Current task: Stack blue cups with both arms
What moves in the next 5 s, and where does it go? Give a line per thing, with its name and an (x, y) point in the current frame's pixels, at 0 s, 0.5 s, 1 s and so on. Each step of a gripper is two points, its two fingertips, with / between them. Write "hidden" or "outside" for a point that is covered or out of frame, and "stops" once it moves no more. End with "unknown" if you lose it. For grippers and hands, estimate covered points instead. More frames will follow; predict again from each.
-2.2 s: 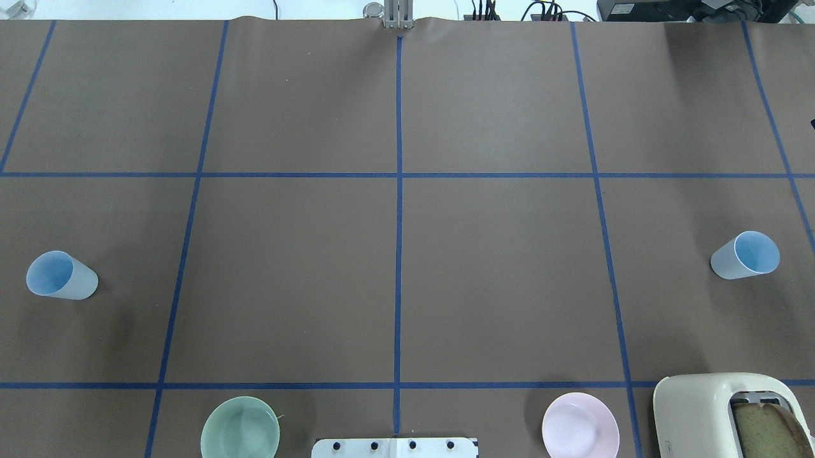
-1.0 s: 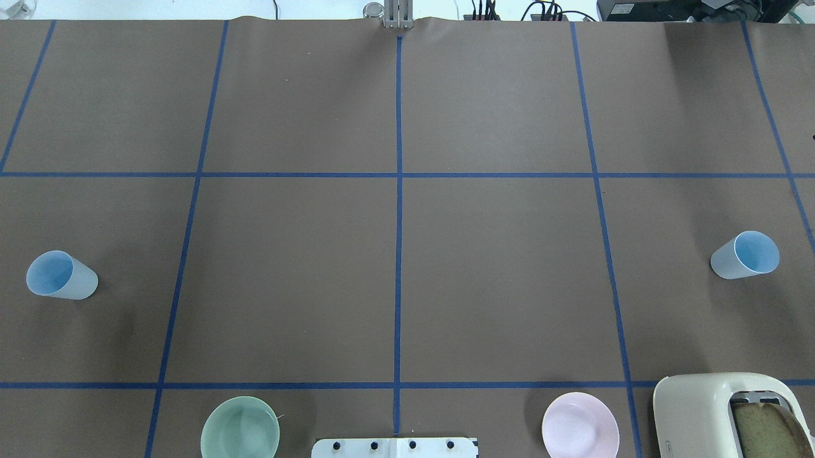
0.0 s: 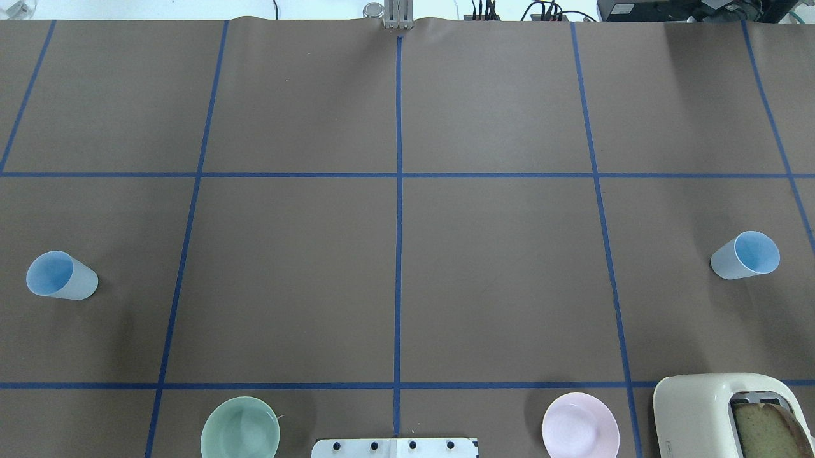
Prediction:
blue cup: (61, 276) (61, 276) (61, 276) (61, 276) (61, 276) (61, 276) (61, 276) (61, 276) (61, 276) (67, 274) (83, 268)
robot's left gripper: outside outside outside/(20, 216) outside/(46, 236) (3, 253)/(52, 255) (10, 266)/(58, 267) (6, 270)/(53, 272) (14, 272)/(51, 273) (33, 272)/(44, 273) (43, 271)/(45, 271) (57, 269)/(59, 269)
robot's right gripper: outside outside outside (814, 217)/outside (813, 217)/outside (813, 217)/outside (812, 217)/outside (812, 217)/outside (812, 216)/outside (813, 218)/outside (801, 223)/outside

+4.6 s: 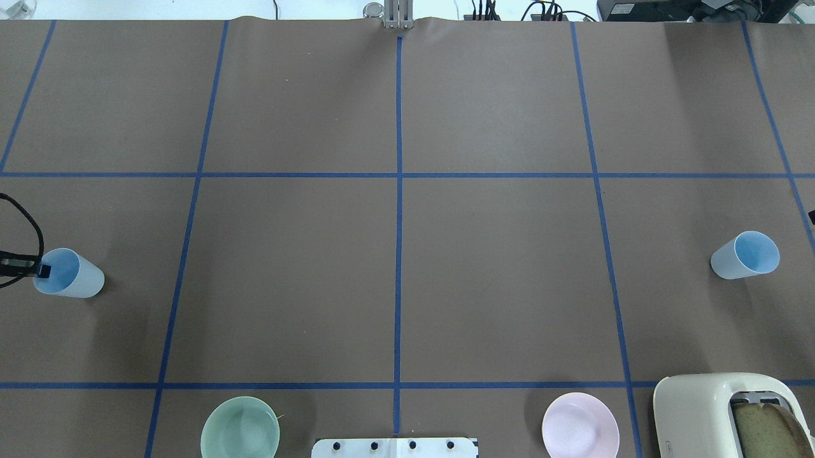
blue cup: (67, 274) (85, 267) (109, 247) (127, 232) (134, 226) (138, 223) (139, 221) (140, 221) (168, 211) (212, 205) (306, 230)
blue cup: (745, 256) (745, 256) (745, 256) (745, 256) (745, 256) (745, 256) (745, 256) (745, 256) (738, 247) (726, 231) (692, 184)
robot's left gripper: (45, 271)/(47, 271) (60, 267)/(61, 267) (87, 243)/(89, 243) (103, 229)/(104, 229) (110, 223)/(112, 223) (114, 221)/(116, 221) (116, 219)/(117, 219) (116, 219)/(117, 219) (132, 209)/(133, 209) (188, 200)/(189, 200) (289, 228)/(290, 228)
robot's right gripper: (813, 218)/outside (796, 224)/outside (757, 225)/(804, 221) (752, 226)/(797, 221) (759, 234)/(803, 231) (758, 239)/(802, 236) (753, 244)/(797, 240) (753, 247)/(785, 244) (762, 243)/(763, 243) (745, 229)/(747, 228) (711, 179)/(713, 179)

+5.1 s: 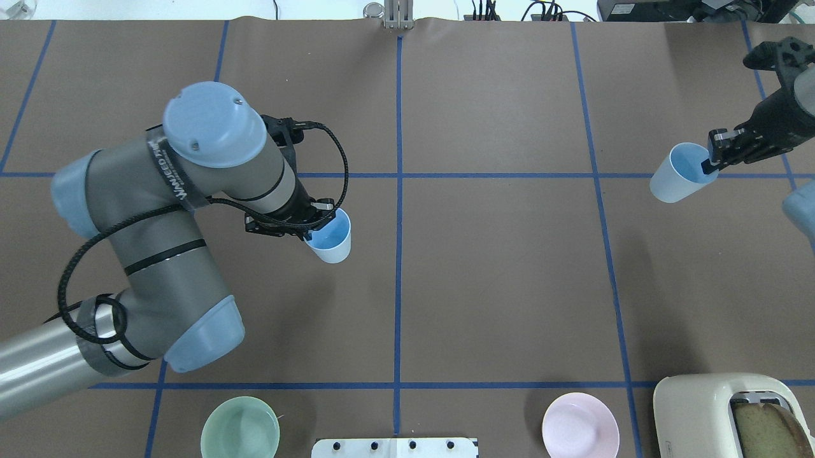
blue cup: (329, 235) (386, 240) (394, 242) stops
blue cup: (684, 173) (642, 148) (632, 143) (626, 141) (625, 139) (625, 137) (624, 137) (591, 142) (544, 152) (497, 171) (460, 188)
robot's left gripper: (306, 233)/(307, 233) (363, 239)/(365, 238) (377, 235)/(378, 235) (374, 238)/(376, 238) (378, 240)/(379, 240) (380, 239)/(382, 239) (360, 240)/(398, 235) (302, 213)/(354, 210) (197, 164)/(251, 169) (88, 124)/(142, 140) (22, 127)/(73, 149)
robot's right gripper: (704, 169)/(706, 169) (664, 143)/(666, 143) (646, 138)/(648, 138) (644, 136)/(646, 136) (646, 135)/(648, 135) (645, 135)/(647, 135) (645, 134)/(646, 134) (625, 135)/(627, 136) (565, 152)/(567, 153) (518, 173)/(520, 174) (479, 185)/(481, 185)

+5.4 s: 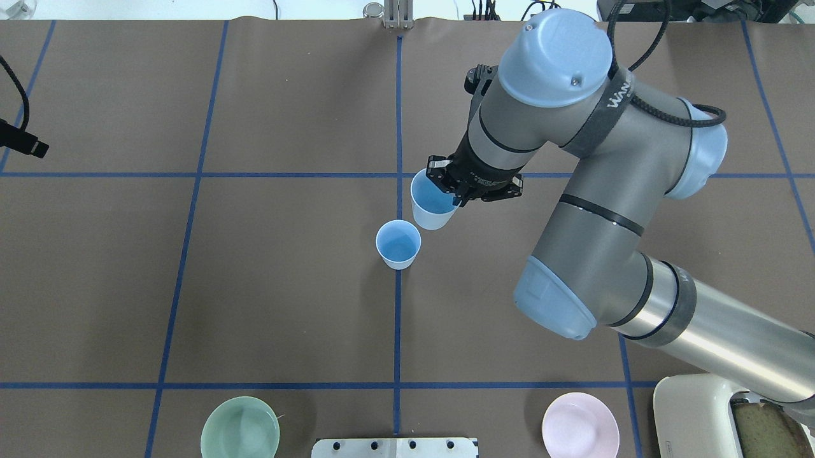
blue cup: (434, 198) (413, 218) (404, 228) (403, 231) (400, 229) (398, 223) (396, 217) (394, 214) (395, 216) (399, 220) (398, 224)
robot's left gripper: outside/(41, 150) outside/(20, 146) outside/(17, 148) outside/(17, 148) outside/(16, 149) outside/(16, 150) stops
robot's right gripper: (458, 200)/(460, 200) (435, 223)/(437, 223) (427, 229)/(429, 229) (426, 232)/(428, 233) (421, 232)/(423, 232) (420, 226)/(422, 226) (419, 217)/(421, 217) (416, 215)/(418, 215) (415, 216)/(417, 216) (423, 220)/(425, 221) (421, 224)/(423, 224)

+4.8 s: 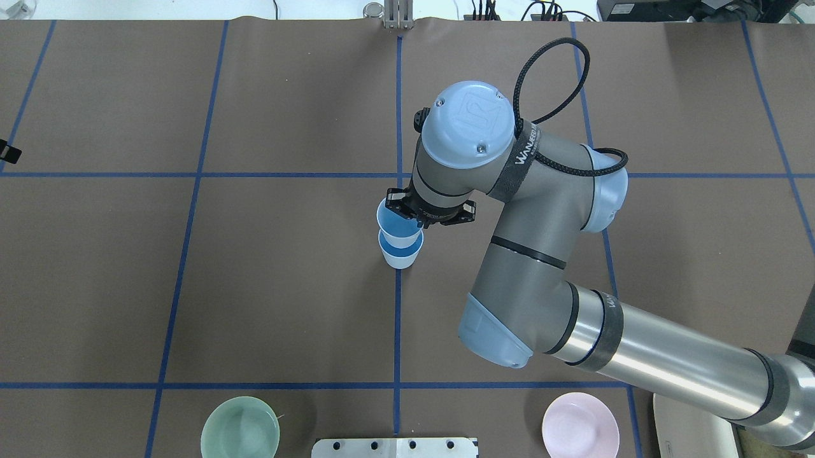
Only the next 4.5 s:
blue cup: (400, 221) (396, 228) (397, 232) (399, 236) stops
robot's left gripper: outside/(13, 156) outside/(13, 156) outside/(14, 156) outside/(15, 155) outside/(14, 155) outside/(13, 156) outside/(4, 153) outside outside outside
robot's right gripper: (422, 222)/(424, 222) (417, 230)/(419, 231) (417, 232)/(419, 233) (420, 232)/(422, 233) (414, 227)/(429, 229) (415, 193)/(467, 199) (512, 126)/(565, 126) (631, 95)/(683, 88) (727, 103)/(777, 93) (758, 116)/(804, 105)

